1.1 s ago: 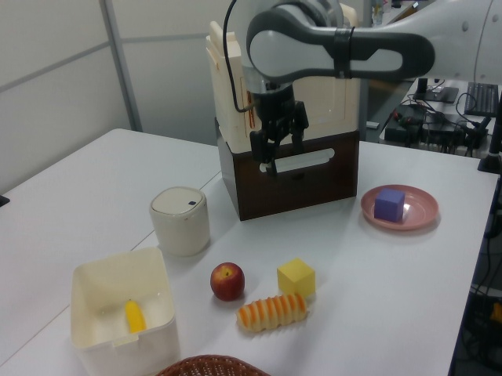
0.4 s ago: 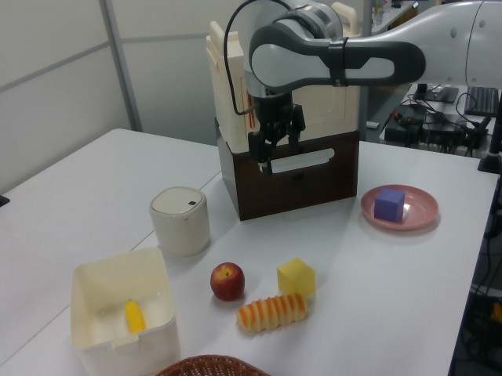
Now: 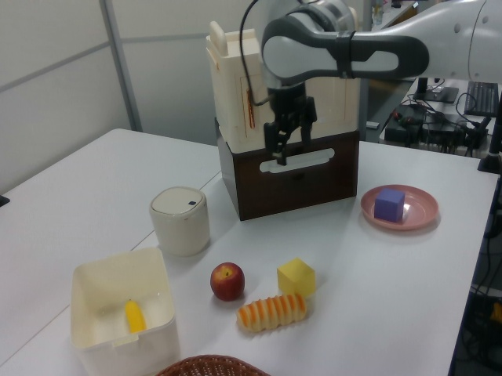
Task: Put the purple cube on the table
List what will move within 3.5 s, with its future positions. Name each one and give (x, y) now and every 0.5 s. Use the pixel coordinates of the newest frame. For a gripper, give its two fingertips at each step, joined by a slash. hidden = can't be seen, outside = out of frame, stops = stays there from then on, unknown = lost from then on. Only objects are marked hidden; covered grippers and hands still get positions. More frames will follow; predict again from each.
purple cube: (389, 204) (389, 204) (389, 204) (389, 204) (389, 204) (387, 200) (329, 206) (286, 241)
gripper: (306, 145)/(283, 164) (347, 130)/(325, 147) (365, 152)/(343, 168) (401, 175)/(383, 192) (402, 192)/(387, 208) (392, 195)/(383, 205) (331, 197)/(321, 208) (293, 217)/(275, 235)

